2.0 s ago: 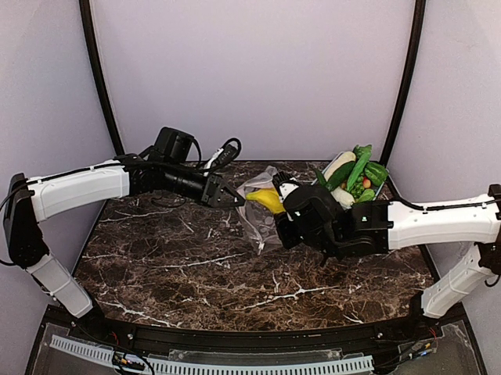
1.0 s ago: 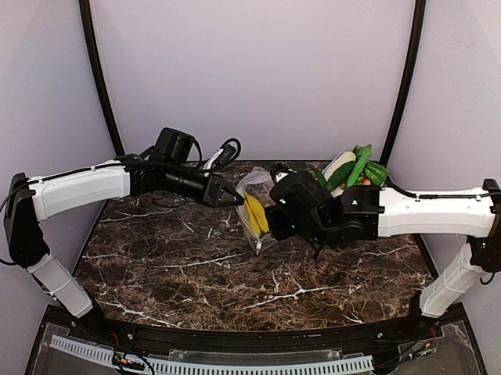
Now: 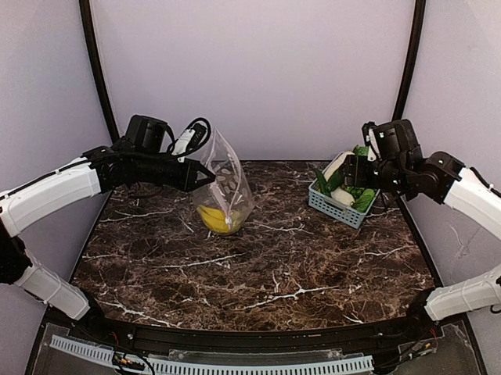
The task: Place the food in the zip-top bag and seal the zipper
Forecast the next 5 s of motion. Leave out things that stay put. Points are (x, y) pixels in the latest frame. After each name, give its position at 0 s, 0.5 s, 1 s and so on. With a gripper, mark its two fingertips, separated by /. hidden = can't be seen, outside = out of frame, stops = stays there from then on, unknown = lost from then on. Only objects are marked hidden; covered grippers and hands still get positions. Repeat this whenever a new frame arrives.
long light green gourd: (359, 169) (359, 169) hidden hidden hidden hidden (365, 162) (370, 153) (355, 145) (307, 165) (270, 189)
right gripper: (344, 166)/(347, 175) (352, 173)/(355, 182) (347, 178)/(358, 186) (345, 179)/(360, 187) (347, 178)/(360, 185) (349, 177)/(358, 182) (353, 174)/(360, 178) (361, 168)/(368, 171) (357, 167)/(362, 172) (324, 188)/(324, 196) (294, 209)/(291, 218)

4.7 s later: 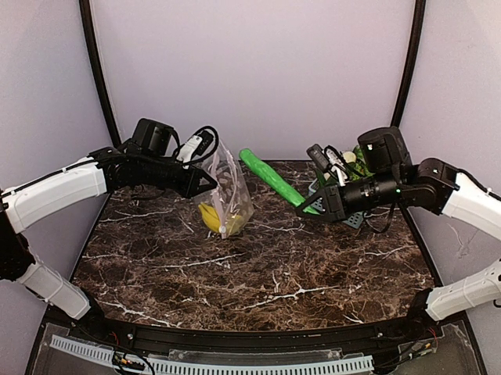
clear zip-top bag: (224, 194) (226, 195) (233, 203) (242, 214) (242, 215) (242, 215) (238, 209) (230, 198) stops
yellow bananas: (218, 219) (219, 219) (224, 224) (231, 230) (230, 231) (230, 232) (224, 227) (217, 218) stops
long light green gourd: (278, 182) (263, 195) (259, 200) (258, 203) (246, 215) (238, 222) (233, 216) (227, 208) stops
left gripper: (218, 184)/(217, 187) (220, 187)/(219, 190) (231, 199)/(230, 202) (245, 213)/(243, 216) (245, 214)/(244, 217) (245, 214)/(244, 217) (238, 206)/(238, 209) (226, 192)/(225, 195) stops
right gripper: (302, 205)/(299, 213) (287, 214)/(283, 223) (279, 215)/(275, 224) (272, 213)/(269, 223) (263, 209)/(259, 221) (257, 207)/(253, 219) (265, 204)/(263, 212) (306, 186)/(305, 193) (329, 179)/(334, 188) (328, 178)/(340, 185) (325, 171)/(340, 180)

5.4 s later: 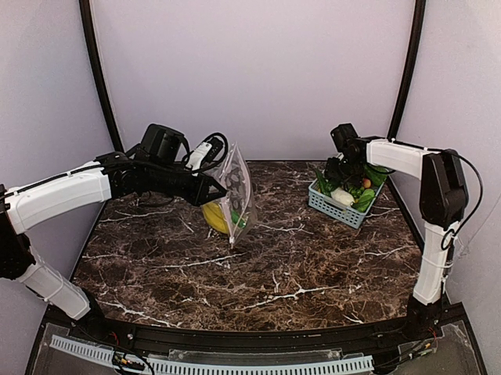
clear zip-top bag: (229, 198) (229, 198) (229, 198) (229, 197) (229, 198) (229, 198) (229, 198) (231, 200) (234, 202) (238, 208) (239, 208)
yellow bananas: (217, 218) (217, 218) (217, 218) (216, 218) (216, 219) (217, 219) (217, 219) (218, 220) (221, 223) (224, 227) (224, 228)
long light green gourd: (227, 209) (227, 209) (227, 209) (226, 208) (226, 209) (226, 209) (227, 209) (228, 211) (231, 214) (233, 217) (236, 220)
dark green cucumber: (337, 178) (340, 176) (344, 173) (350, 160) (344, 153) (311, 171) (273, 199) (253, 210) (253, 204) (251, 198) (250, 204)
left gripper: (227, 191)/(226, 195) (227, 191)/(226, 194) (227, 190)/(226, 194) (225, 189)/(225, 192) (226, 190)/(225, 193) (227, 191)/(226, 194) (228, 192)/(227, 195) (230, 193)/(229, 196) (234, 197)/(233, 200) (239, 203)/(239, 207) (239, 207)/(238, 210)
right gripper: (327, 173)/(342, 182) (331, 176)/(344, 183) (335, 176)/(346, 181) (343, 169)/(352, 173) (337, 165)/(340, 171) (306, 182)/(304, 189) (272, 205)/(267, 215) (253, 213)/(247, 224) (250, 205)/(245, 214) (246, 196)/(241, 204) (246, 200)/(242, 210)

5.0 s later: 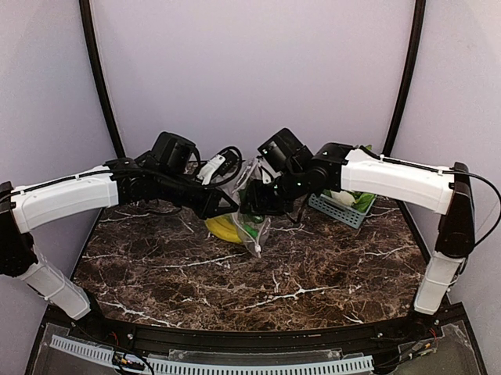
clear zip-top bag: (240, 208) (239, 206) (239, 206) (232, 202) (228, 200) (226, 196) (222, 194) stops
yellow bananas: (224, 228) (222, 227) (222, 227) (217, 223) (215, 220) (213, 218) (210, 219) (208, 222) stops
long light green gourd: (236, 220) (235, 221) (235, 222) (228, 217) (225, 214) (222, 211) stops
dark green cucumber: (250, 203) (247, 210) (247, 215) (238, 210) (234, 208) (231, 206) (229, 206) stops
left gripper: (239, 207)/(238, 210) (238, 206)/(237, 209) (237, 205)/(236, 209) (230, 199)/(229, 202) (226, 195)/(225, 198) (223, 190)/(222, 193) (219, 186)/(218, 190) stops
right gripper: (246, 200)/(242, 210) (244, 202)/(241, 214) (243, 196)/(240, 216) (252, 187)/(250, 198) (281, 181)/(279, 188) (311, 179)/(312, 187) (322, 175)/(328, 185) (322, 173)/(331, 182) (319, 180)/(328, 186) stops

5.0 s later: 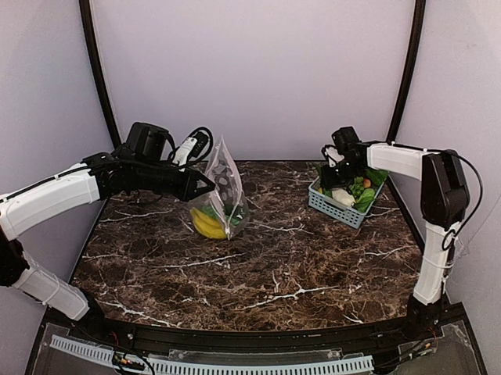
clear zip-top bag: (219, 195) (219, 195) (219, 195) (220, 196) (222, 198) (226, 203) (231, 212) (234, 214) stops
yellow bananas: (207, 223) (207, 223) (207, 223) (208, 224) (209, 225) (213, 229) (219, 236) stops
long light green gourd: (218, 212) (218, 212) (218, 212) (219, 213) (220, 214) (223, 218) (228, 225) (230, 228) stops
dark green cucumber: (227, 209) (227, 209) (227, 209) (228, 210) (229, 211) (232, 215) (236, 222) (239, 224) stops
green chili pepper: (324, 177) (328, 167) (331, 154) (324, 159) (294, 194) (272, 214) (257, 223) (252, 214) (250, 211) (251, 217) (251, 221)
left gripper: (215, 185)/(214, 188) (215, 185)/(214, 188) (215, 185)/(214, 189) (217, 188)/(217, 191) (221, 190)/(220, 193) (228, 198)/(228, 201) (239, 210)/(238, 213) (242, 214)/(241, 218) stops
right gripper: (321, 183)/(328, 186) (325, 170)/(329, 175) (329, 157)/(331, 162) (321, 162)/(322, 166) (292, 192)/(290, 197) (271, 208)/(268, 214) (256, 215)/(253, 221) (250, 202)/(246, 208) (247, 199)/(244, 205) (248, 205)/(245, 212) (247, 203)/(244, 215)

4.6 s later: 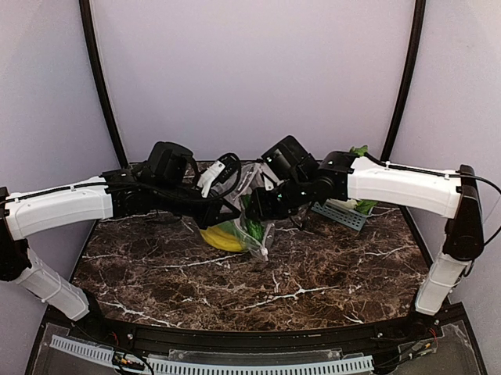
clear zip-top bag: (236, 212) (237, 212) (229, 207) (225, 202) stops
yellow bananas: (222, 238) (222, 237) (216, 232) stops
long light green gourd: (232, 229) (233, 230) (227, 224) (224, 219) stops
dark green cucumber: (241, 224) (243, 224) (236, 219) stops
green chili pepper: (252, 219) (251, 222) (241, 219) stops
left gripper: (241, 213)/(240, 216) (241, 213)/(240, 216) (230, 201)/(229, 204) (223, 193)/(222, 196) (221, 191)/(221, 194) (223, 193)/(222, 196) stops
right gripper: (249, 206)/(246, 214) (247, 202)/(243, 216) (256, 194)/(254, 202) (291, 186)/(289, 192) (329, 186)/(332, 194) (333, 188)/(342, 195) (336, 197)/(349, 195) (337, 201)/(349, 195) (339, 202)/(348, 195) (340, 196)/(348, 190) (342, 191)/(349, 184)

